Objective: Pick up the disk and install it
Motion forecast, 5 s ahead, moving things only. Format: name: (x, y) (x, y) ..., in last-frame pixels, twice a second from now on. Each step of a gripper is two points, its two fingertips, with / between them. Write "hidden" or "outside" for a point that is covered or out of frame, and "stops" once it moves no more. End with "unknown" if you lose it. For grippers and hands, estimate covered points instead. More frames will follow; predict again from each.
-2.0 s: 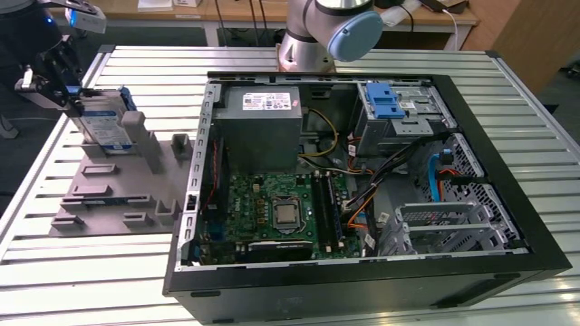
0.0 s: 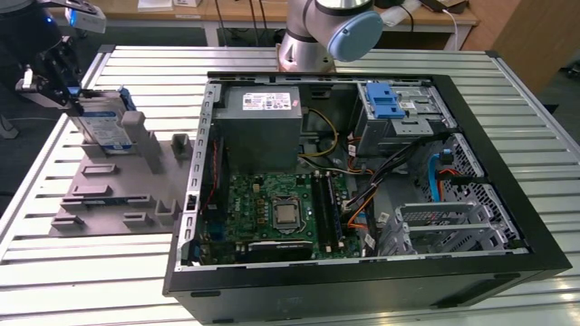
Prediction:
hard disk in blue caddy: (110, 122) (108, 120) (106, 118) (104, 114) (102, 110) (100, 107) (98, 104) (96, 101) (95, 99) (94, 96) (93, 94)
gripper: (83, 104)/(77, 115) (82, 103)/(76, 113) (80, 99)/(74, 110) (77, 95)/(71, 106) (75, 91)/(69, 102) (72, 88)/(66, 99) (71, 85)/(64, 96) (69, 82)/(62, 93) (67, 79)/(60, 90) (65, 76)/(58, 87) (63, 73)/(56, 84)

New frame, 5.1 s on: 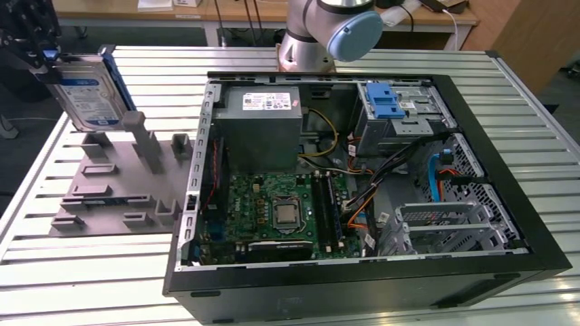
hard disk in blue caddy: (92, 93) (91, 90) (90, 89) (90, 89) (89, 88) (87, 86) (86, 83) (85, 80) (83, 78) (82, 76) (81, 73)
gripper: (63, 72)/(56, 83) (61, 69)/(54, 80) (60, 68)/(53, 79) (60, 68)/(53, 79) (59, 67)/(52, 78) (57, 64)/(50, 75) (55, 61)/(48, 72) (54, 58)/(46, 69) (52, 55)/(44, 66) (50, 53)/(42, 63) (48, 50)/(40, 61)

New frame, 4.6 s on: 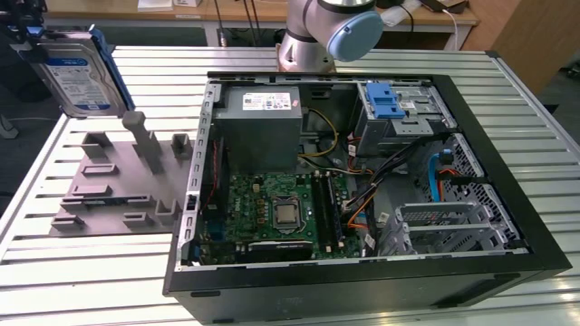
hard disk in blue caddy: (82, 75) (80, 73) (79, 70) (77, 68) (76, 65) (75, 62) (73, 60) (71, 57) (70, 54) stops
gripper: (50, 52)/(42, 63) (48, 49)/(40, 60) (46, 47)/(38, 57) (45, 44)/(37, 55) (43, 41)/(34, 52) (41, 38)/(32, 48) (39, 35)/(30, 45) (37, 32)/(28, 42) (35, 29)/(26, 39) (33, 26)/(24, 36) (31, 23)/(22, 34)

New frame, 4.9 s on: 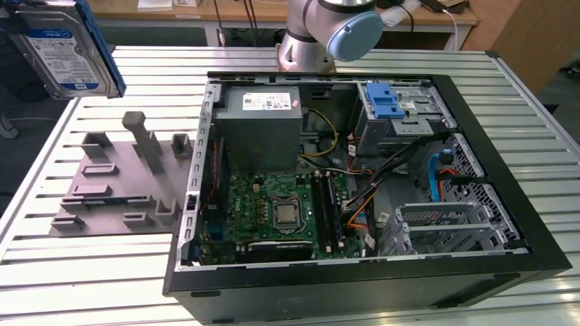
hard disk in blue caddy: (68, 51) (66, 48) (65, 46) (64, 44) (62, 41) (61, 39) (60, 37) (59, 34) (57, 31) (56, 29) (54, 26)
gripper: (32, 24)/(23, 34) (30, 21)/(21, 31) (28, 18)/(19, 29) (26, 15)/(17, 26) (25, 12)/(15, 23) (23, 9)/(13, 20) (21, 6)/(11, 17) (19, 3)/(9, 13) outside/(6, 10) outside/(4, 6) outside/(1, 3)

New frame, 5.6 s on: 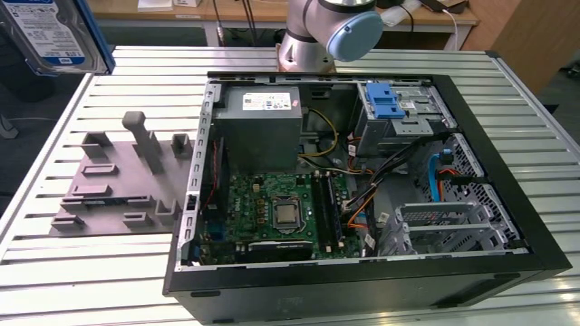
hard disk in blue caddy: (53, 23) (52, 21) (51, 20) (50, 18) (52, 18) (55, 18) (61, 18) (66, 18) (71, 18) (76, 18) (78, 18)

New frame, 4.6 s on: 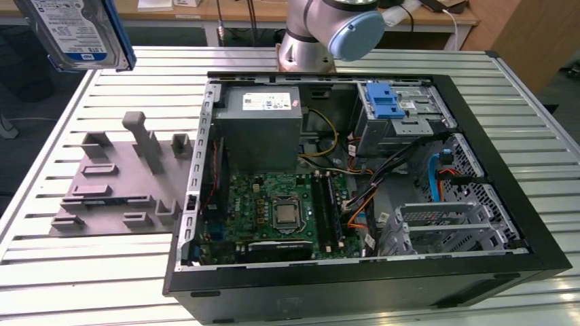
hard disk in blue caddy: (77, 18) (78, 18) (80, 18) (80, 18) (82, 18) (85, 18) (87, 18) (90, 18) (92, 18) (97, 18) (101, 18)

